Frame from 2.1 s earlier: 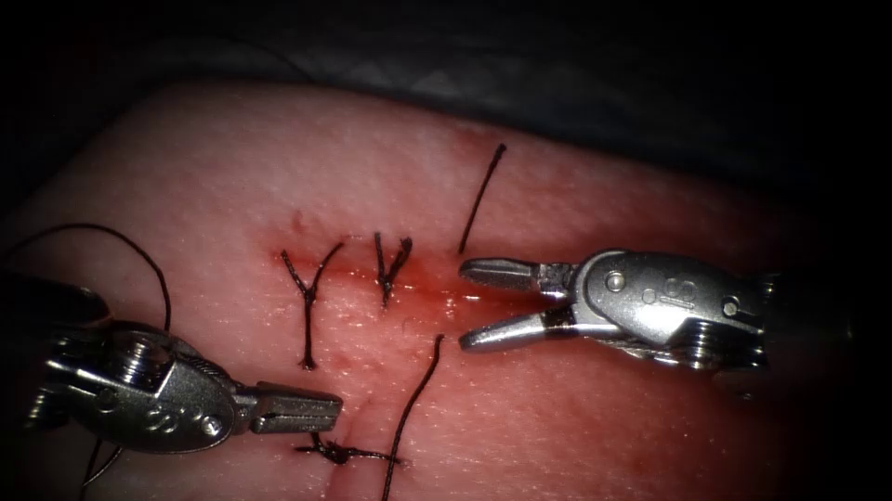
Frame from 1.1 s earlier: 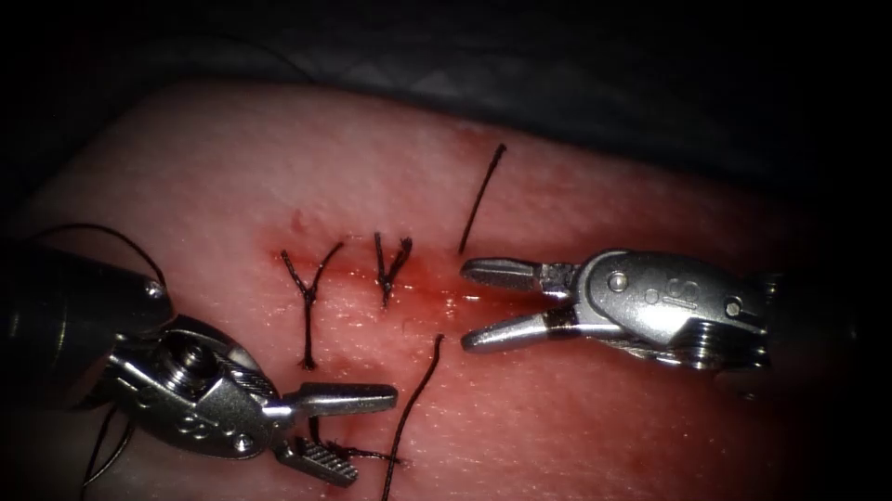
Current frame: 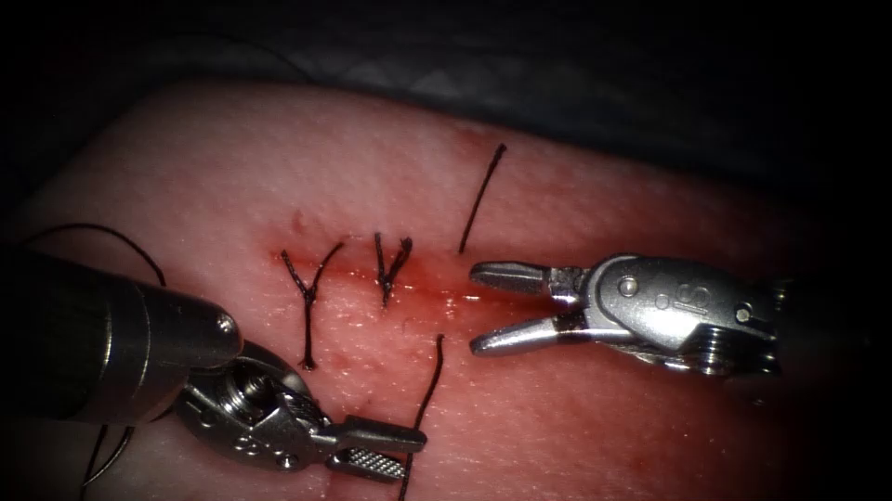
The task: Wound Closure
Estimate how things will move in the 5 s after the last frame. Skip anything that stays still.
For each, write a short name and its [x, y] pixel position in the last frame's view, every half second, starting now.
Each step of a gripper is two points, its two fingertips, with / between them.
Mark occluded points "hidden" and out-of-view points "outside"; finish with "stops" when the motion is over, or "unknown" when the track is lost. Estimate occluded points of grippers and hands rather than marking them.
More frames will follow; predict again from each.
black suture thread: [300, 355] [300, 355] [300, 355] [300, 354] [299, 352] [298, 352] [296, 352] [297, 351] [305, 349] [311, 345] [310, 339]
left gripper: [425, 440]/[404, 472] [436, 450]/[402, 490] [444, 466]/[413, 499] [450, 465]/[438, 483] [461, 432]/[451, 448] [471, 410]/[461, 427] [481, 388]/[471, 406] [493, 344]/[459, 415] [490, 327]/[435, 445] [484, 367]/[440, 461] [456, 416]/[423, 478]
right gripper: [470, 273]/[471, 347] [469, 276]/[470, 348] [468, 279]/[470, 349] [468, 285]/[471, 355] [462, 296]/[466, 358] [445, 303]/[448, 346] [428, 309]/[430, 333] [436, 303]/[438, 318] [476, 265]/[478, 280] [508, 228]/[509, 242] [519, 214]/[520, 228]

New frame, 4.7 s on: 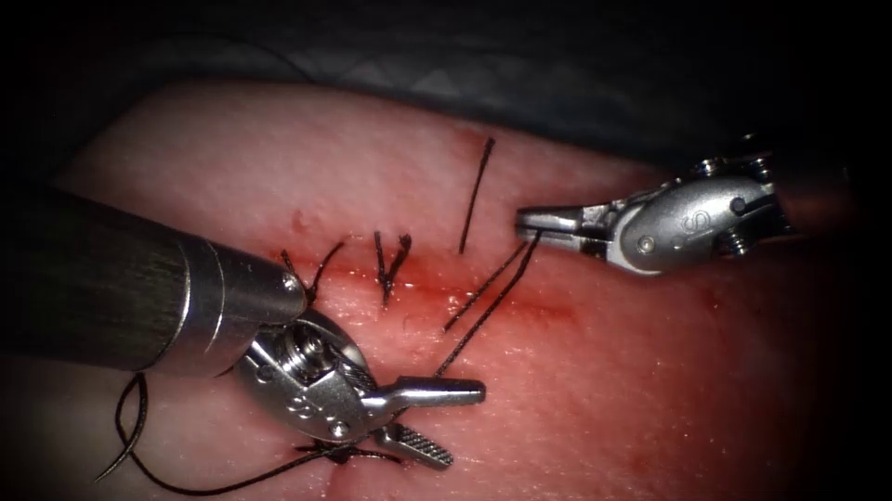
black suture thread: [312, 342] [308, 337] [306, 333] [304, 329] [302, 326] [298, 318] [294, 310] [292, 288] [290, 257] [290, 271] [300, 260]
left gripper: [485, 391]/[450, 463] [436, 433]/[406, 488] [390, 439]/[369, 478] [344, 445]/[332, 467] [314, 445]/[307, 457] [311, 402]/[303, 418] [302, 354]/[295, 373] [287, 309]/[282, 330] [272, 259]/[269, 283] [288, 291]/[284, 317] [334, 271]/[332, 298]
right gripper: [516, 217]/[517, 231] [521, 212]/[523, 225] [522, 213]/[523, 227] [522, 214]/[524, 228] [522, 216]/[523, 230] [520, 232]/[520, 247] [529, 222]/[527, 285] [558, 184]/[552, 277] [596, 139]/[584, 231] [493, 112]/[491, 141] [413, 164]/[413, 178]

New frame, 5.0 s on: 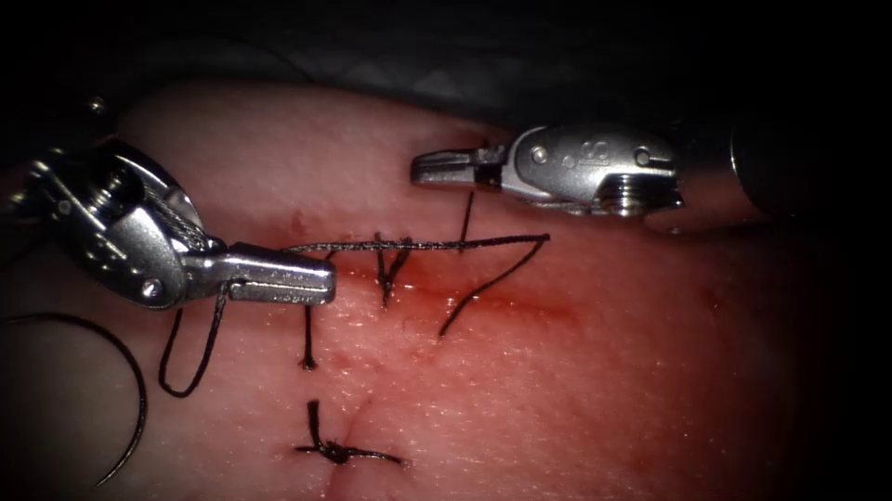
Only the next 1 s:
black suture thread: [300, 260] [321, 248] [318, 250]
left gripper: [334, 271]/[332, 298] [406, 203]/[404, 228] [401, 191]/[400, 213]
right gripper: [413, 164]/[413, 178] [381, 249]/[382, 264] [371, 262]/[372, 278]

